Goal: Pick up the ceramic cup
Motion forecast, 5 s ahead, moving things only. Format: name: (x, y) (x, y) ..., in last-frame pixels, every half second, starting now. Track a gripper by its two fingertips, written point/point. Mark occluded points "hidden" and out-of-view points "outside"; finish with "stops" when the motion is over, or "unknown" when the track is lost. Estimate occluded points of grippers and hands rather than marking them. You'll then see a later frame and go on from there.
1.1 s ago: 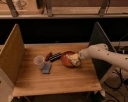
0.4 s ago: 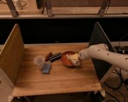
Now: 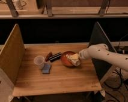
robot's right gripper: (70, 58)/(81, 56) (70, 58)/(81, 56) (66, 56)/(77, 52) (56, 56)/(66, 51) (50, 58)/(59, 52) (52, 57)/(62, 50) (44, 57)/(53, 50) (36, 61)/(44, 53) (35, 63)/(42, 55) (36, 63)/(43, 57) (39, 60)/(40, 59)

